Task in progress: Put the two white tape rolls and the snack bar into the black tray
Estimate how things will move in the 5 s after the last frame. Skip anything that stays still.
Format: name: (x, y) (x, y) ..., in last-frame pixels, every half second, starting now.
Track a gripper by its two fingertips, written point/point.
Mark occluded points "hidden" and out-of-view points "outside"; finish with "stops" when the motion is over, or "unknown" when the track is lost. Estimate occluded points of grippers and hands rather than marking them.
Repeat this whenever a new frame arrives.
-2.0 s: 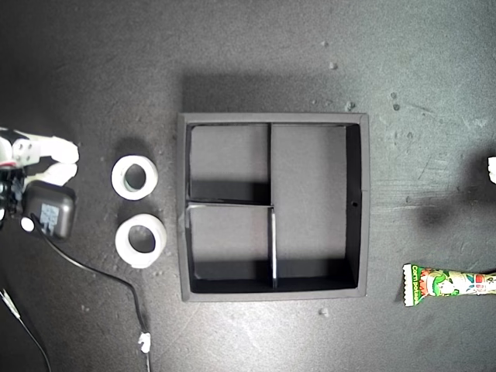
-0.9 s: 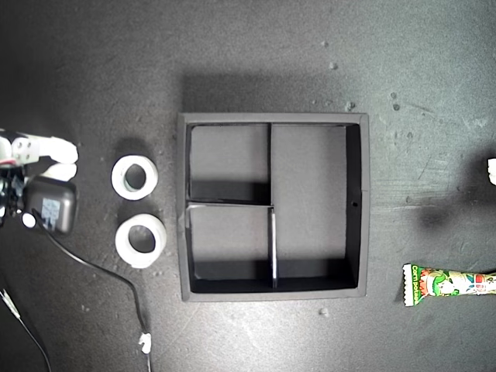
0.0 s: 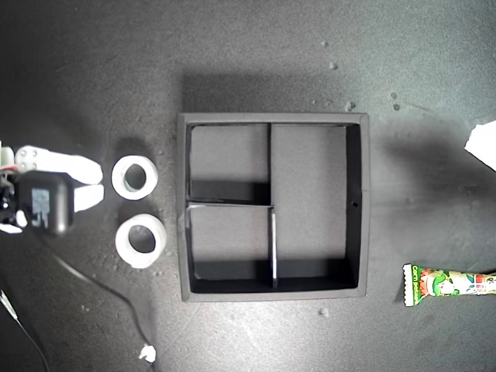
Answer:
small white tape roll: (135, 177) (135, 177) (135, 177) (132, 176) (129, 174) (125, 172) (125, 167) (146, 193) (193, 258) (217, 269) (219, 266)
green wrapped snack bar: (481, 284) (481, 284) (481, 284) (481, 284) (481, 284) (481, 284) (481, 284) (480, 280) (479, 262) (483, 267) (478, 226)
robot's left gripper: (98, 186)/(98, 186) (131, 199)/(133, 187) (131, 209)/(140, 195) (112, 210)/(122, 192) (116, 208)/(129, 188) (119, 186)/(121, 182) (117, 179)/(118, 176) (147, 209)/(148, 206) (190, 267)/(191, 265) (208, 278)/(210, 276) (213, 278)/(214, 276)
robot's right gripper: (457, 150)/(457, 150) (468, 170)/(468, 169) (465, 252)/(461, 218) (483, 305)/(472, 272) (479, 299)/(470, 271) (479, 308)/(470, 282) outside/(494, 284) (478, 296)/(478, 259) (473, 269)/(474, 259) (475, 281)/(476, 277) (464, 212)/(466, 209)

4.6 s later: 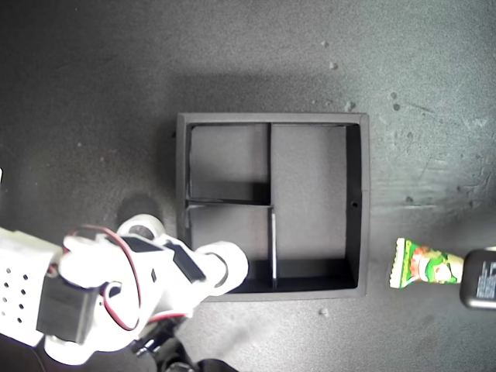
small white tape roll: (220, 268) (219, 265) (219, 262) (216, 249) (227, 261) (233, 267) (221, 250) (236, 259) stops
green wrapped snack bar: (484, 269) (477, 215) (470, 161) (480, 167) (475, 196) (438, 184) (366, 173) (325, 182) (317, 189) (313, 193) (313, 193)
robot's left gripper: (211, 278)/(213, 276) (213, 278)/(214, 276) (209, 271)/(210, 269) (206, 261)/(208, 259) (212, 276)/(214, 274) (217, 285)/(219, 284) (208, 268)/(209, 266) (215, 277)/(223, 266) (152, 245)/(157, 228) (120, 267)/(122, 247) (145, 278)/(149, 256)
robot's right gripper: (473, 283)/(474, 279) (461, 204)/(463, 200) (464, 182)/(466, 180) (476, 186)/(479, 183) (465, 203)/(464, 199) (429, 193)/(427, 192) (363, 184)/(360, 183) (359, 203)/(334, 195) (380, 175)/(348, 157) (464, 203)/(445, 164) (465, 244)/(448, 210)

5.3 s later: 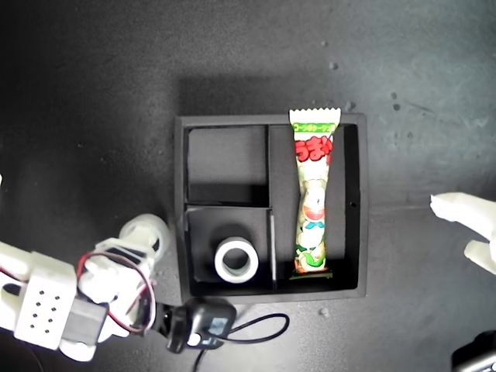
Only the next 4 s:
large white tape roll: (145, 239) (176, 214) (207, 188) (239, 163) (240, 174) (241, 179) stops
robot's left gripper: (148, 268)/(151, 245) (118, 242)/(118, 239) (208, 209)/(209, 207) (223, 190)/(225, 183) (187, 176)/(194, 152) (72, 160)/(72, 143) (81, 177)/(81, 177) (89, 179)/(89, 178) (77, 181)/(77, 180)
robot's right gripper: (467, 255)/(448, 222) (468, 288)/(448, 260) (453, 266)/(443, 240) (468, 281)/(461, 259) outside outside (475, 205)/(475, 204) (470, 180)/(470, 180) (489, 184)/(489, 183)

